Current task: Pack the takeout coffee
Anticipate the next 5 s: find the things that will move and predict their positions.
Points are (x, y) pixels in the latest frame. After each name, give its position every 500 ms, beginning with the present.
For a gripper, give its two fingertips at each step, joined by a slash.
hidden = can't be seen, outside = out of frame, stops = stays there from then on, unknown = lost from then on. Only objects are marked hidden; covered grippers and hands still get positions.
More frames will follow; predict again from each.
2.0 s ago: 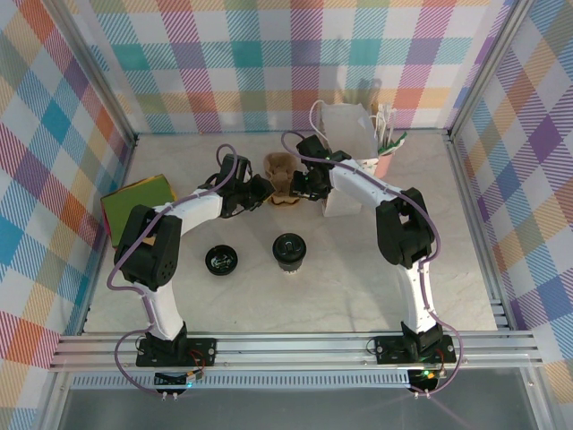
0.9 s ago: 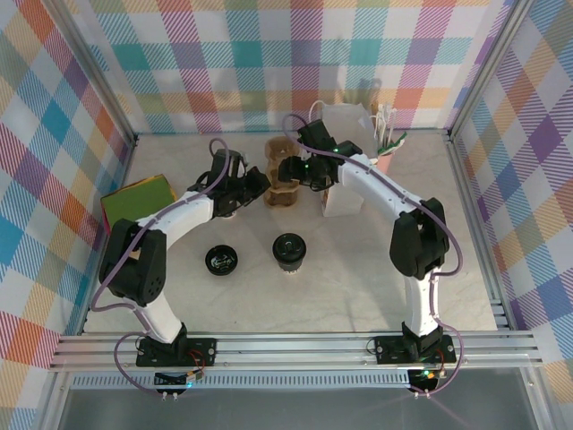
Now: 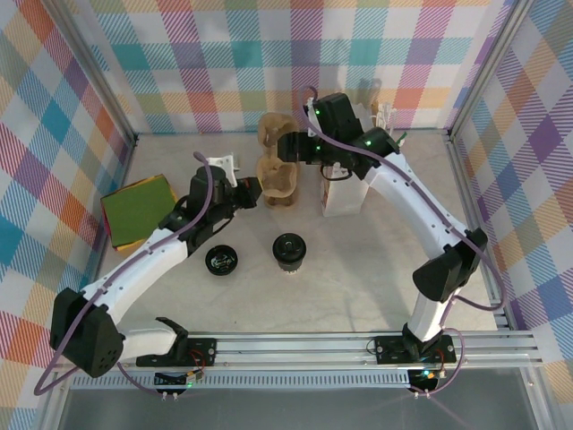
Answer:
brown pulp cup carrier: (278, 155) (284, 153) (282, 149) (285, 150) (286, 152) (288, 153) (288, 153) (288, 153) (288, 153) (288, 153) (312, 128)
robot's left gripper: (259, 182)/(259, 182) (269, 183)/(270, 183) (268, 181)/(269, 181) (270, 183)/(271, 182) (272, 184)/(273, 184) (274, 185)/(274, 185) (274, 185)/(274, 185) (273, 185)/(274, 185) (268, 185)/(279, 185) (242, 181)/(274, 179) (224, 179)/(258, 175)
robot's right gripper: (281, 150)/(303, 150) (277, 146)/(296, 146) (280, 154)/(298, 154) (281, 152)/(298, 153) (279, 153)/(295, 154) (280, 155)/(297, 156) (281, 155)/(295, 156) (282, 155)/(294, 156) (282, 155)/(293, 156) (284, 154)/(295, 154) (310, 130)/(322, 131)

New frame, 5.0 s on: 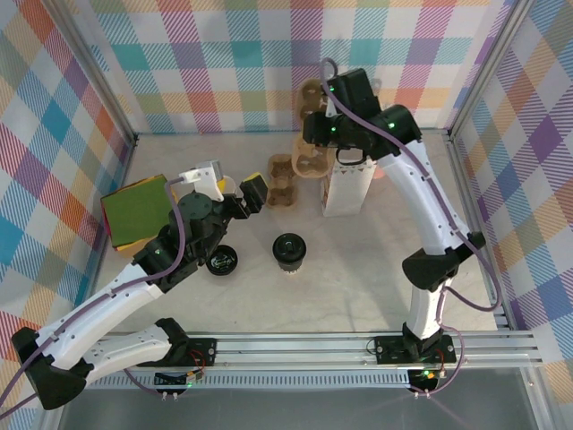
brown pulp cup carrier: (312, 128) (347, 113) (350, 118) (353, 122) (354, 129) (352, 144) (352, 163) (351, 179) (351, 185) (350, 190) (348, 204)
white paper bag: (346, 161) (346, 161) (346, 161) (346, 161) (347, 163) (347, 170) (349, 184) (350, 197) stops
robot's left gripper: (224, 179)/(257, 175) (230, 183)/(263, 179) (234, 187)/(266, 183) (232, 191)/(264, 187) (232, 195)/(264, 191) (232, 197)/(263, 193) (234, 199)/(265, 195) (236, 201)/(266, 198) stops
robot's right gripper: (309, 130)/(321, 131) (344, 114)/(357, 115) (349, 110)/(360, 110) (348, 119)/(360, 119) (348, 130)/(360, 130) (345, 147)/(357, 147) (346, 166)/(358, 166) (344, 185)/(356, 185) (345, 190)/(357, 191) (344, 194)/(356, 194) (341, 194)/(359, 195)

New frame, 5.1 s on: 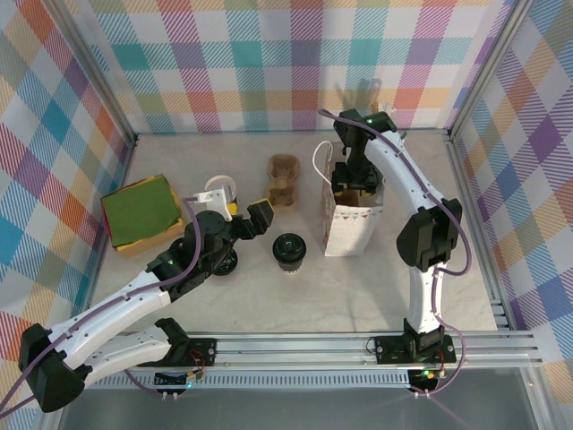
robot's left gripper: (236, 205)/(266, 201) (236, 205)/(266, 201) (236, 205)/(266, 201) (236, 205)/(266, 201) (236, 205)/(266, 201) (237, 206)/(267, 202) (240, 203)/(270, 198) (238, 194)/(271, 190) (203, 213)/(238, 205) (188, 245)/(222, 235) (195, 251)/(227, 243)
robot's right gripper: (340, 194)/(360, 195) (340, 194)/(360, 195) (340, 194)/(360, 195) (340, 194)/(361, 195) (340, 190)/(365, 191) (342, 173)/(368, 175) (340, 156)/(376, 159) (337, 154)/(374, 154) (295, 184)/(331, 171) (280, 227)/(313, 213) (278, 241)/(308, 231)

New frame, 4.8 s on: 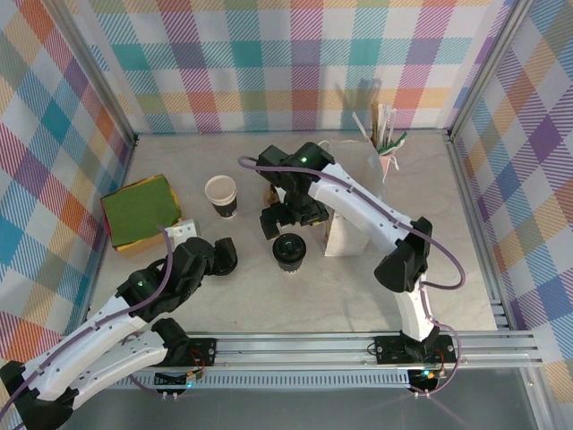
robot's right gripper: (276, 236)/(309, 224) (277, 246)/(306, 236) (278, 253)/(305, 245) (277, 255)/(303, 247) (278, 257)/(303, 249) (279, 257)/(304, 249) (276, 253)/(303, 245) stops

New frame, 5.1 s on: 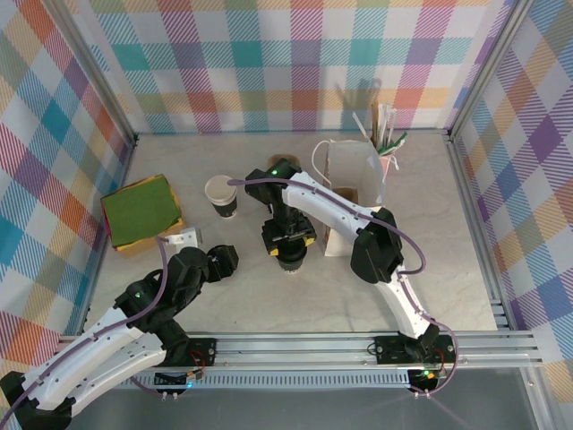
black lidded coffee cup: (290, 252) (290, 251) (290, 251) (290, 251) (290, 251) (290, 251) (290, 251) (290, 251) (287, 247) (282, 225) (286, 212)
robot's right gripper: (279, 253)/(304, 244) (279, 253)/(305, 244) (278, 252)/(304, 243) (278, 252)/(304, 243) (278, 252)/(304, 243) (279, 252)/(304, 244) (279, 253)/(304, 245) (281, 252)/(303, 245) (279, 248)/(300, 241) (273, 227)/(296, 221) (279, 215)/(303, 210)

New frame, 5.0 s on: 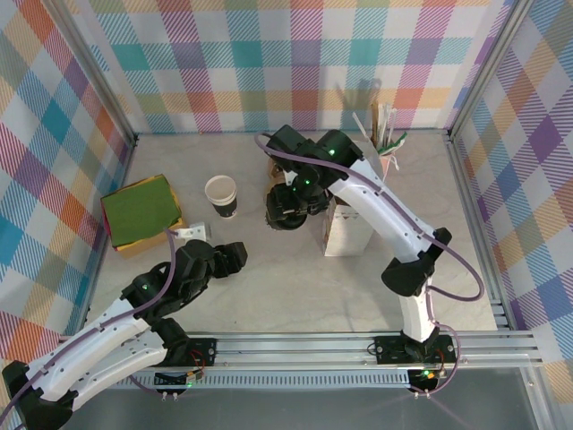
white paper bag: (352, 199) (352, 199) (352, 199) (353, 200) (353, 200) (353, 200) (353, 200) (358, 208) (361, 216) (361, 220) (360, 222)
black lidded coffee cup: (286, 212) (304, 210) (326, 203) (348, 196) (364, 189) (361, 183) (360, 191) (362, 207) (365, 218) (366, 222) (367, 224)
robot's left gripper: (209, 253)/(240, 246) (217, 248)/(247, 242) (221, 246)/(251, 240) (224, 245)/(254, 239) (225, 245)/(255, 239) (230, 244)/(259, 239) (230, 246)/(260, 242) (235, 246)/(264, 242) (254, 243)/(283, 240) (303, 249)/(328, 252) (317, 261)/(342, 267)
robot's right gripper: (279, 215)/(304, 210) (299, 210)/(324, 207) (329, 205)/(355, 203) (349, 200)/(375, 200) (363, 191)/(391, 194) (353, 182)/(379, 184) (347, 188)/(372, 189) (345, 211)/(369, 212) (350, 223)/(375, 224) stops

